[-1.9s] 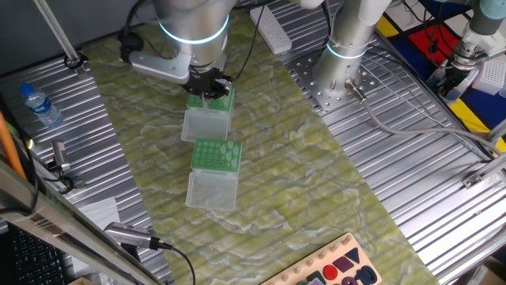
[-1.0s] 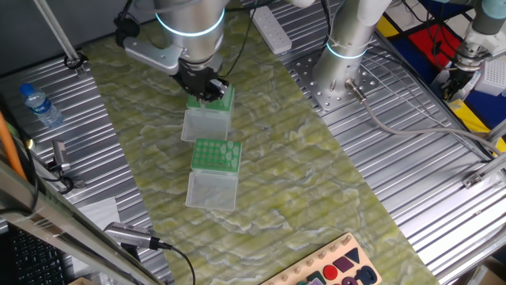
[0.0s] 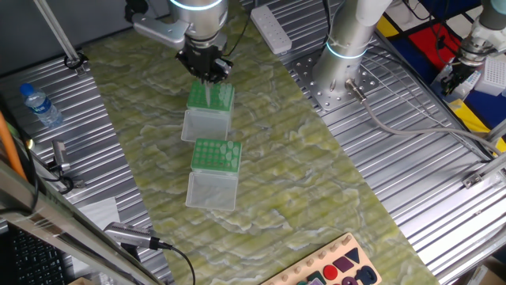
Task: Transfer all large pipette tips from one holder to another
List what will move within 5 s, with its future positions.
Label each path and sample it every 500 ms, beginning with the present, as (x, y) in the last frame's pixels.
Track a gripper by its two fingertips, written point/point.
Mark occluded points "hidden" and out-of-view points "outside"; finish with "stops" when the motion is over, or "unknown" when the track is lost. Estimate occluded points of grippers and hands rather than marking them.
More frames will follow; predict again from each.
large clear pipette tip: (208, 94) (212, 92) (216, 89) (219, 89) (220, 89) (220, 90) (219, 92) (218, 94) (219, 99) (220, 105) hidden
gripper: (209, 82)/(206, 81) (215, 79)/(212, 78) (217, 78)/(214, 77) (220, 78)/(217, 76) (221, 77)/(218, 76) (221, 80)/(218, 79) (220, 82)/(217, 80) (219, 83)/(216, 82) (223, 85)/(212, 81) (222, 99)/(212, 94) (222, 129)/(216, 125)

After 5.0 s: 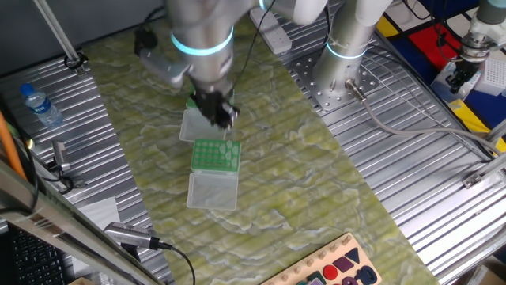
gripper: (222, 129)/(216, 125) (224, 150)/(218, 145) (224, 152)/(219, 147) (217, 147)/(212, 142) (217, 150)/(213, 145) (219, 152)/(215, 147) (221, 151)/(217, 146) (223, 153)/(219, 148) (224, 152)/(220, 147) (223, 148)/(221, 146) (220, 137)/(218, 134)

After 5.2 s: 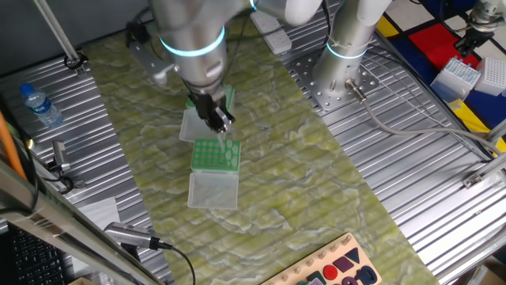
large clear pipette tip: (221, 140) (217, 127) (211, 108) (205, 87) (204, 72) (210, 72) (213, 71) (215, 72) (216, 73) (216, 74) (217, 89)
gripper: (218, 130)/(216, 128) (212, 112)/(209, 110) (206, 94)/(202, 91) (201, 69)/(197, 68) (203, 59)/(200, 58) (208, 59)/(205, 58) (212, 59)/(209, 58) (214, 61)/(211, 60) (216, 62)/(212, 60) stops

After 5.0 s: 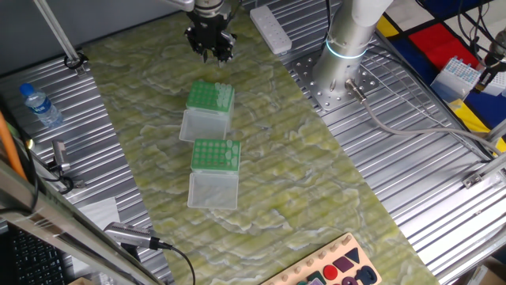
gripper: (218, 64)/(210, 61) (216, 74)/(207, 70) (214, 103)/(214, 103) (226, 139)/(226, 139) (227, 144)/(227, 144) (223, 146)/(223, 146) (222, 147)/(222, 147) (214, 142)/(214, 142) (221, 152)/(221, 152) (224, 154)/(223, 152) (225, 158)/(221, 153)

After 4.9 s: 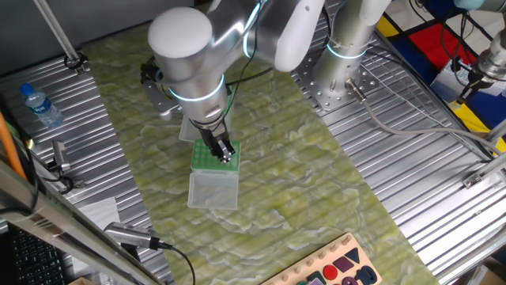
large clear pipette tip: (229, 158) (229, 158) (229, 158) (229, 158) (229, 155) (227, 148) (221, 122) (216, 101) (212, 87) (211, 78) (212, 77)
gripper: (224, 159)/(221, 153) (226, 160)/(222, 154) (230, 159)/(226, 153) (229, 157)/(226, 153) (227, 150)/(225, 148) (224, 130)/(222, 127) (217, 106)/(215, 103) (210, 81)/(207, 79) (206, 66)/(203, 65) stops

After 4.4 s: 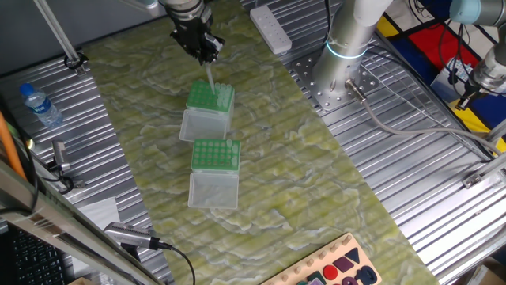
large clear pipette tip: (210, 78) (212, 77) (213, 77) (214, 78) (215, 84) (217, 93) (217, 93) (217, 93) hidden hidden hidden
gripper: (207, 64)/(204, 62) (207, 62)/(204, 61) (209, 63)/(206, 62) (211, 63)/(207, 62) (211, 64)/(208, 63) (213, 66)/(206, 64) (214, 80)/(201, 73) (210, 114)/(199, 106) (223, 146)/(212, 136) (232, 155)/(222, 145) (237, 159)/(226, 150)

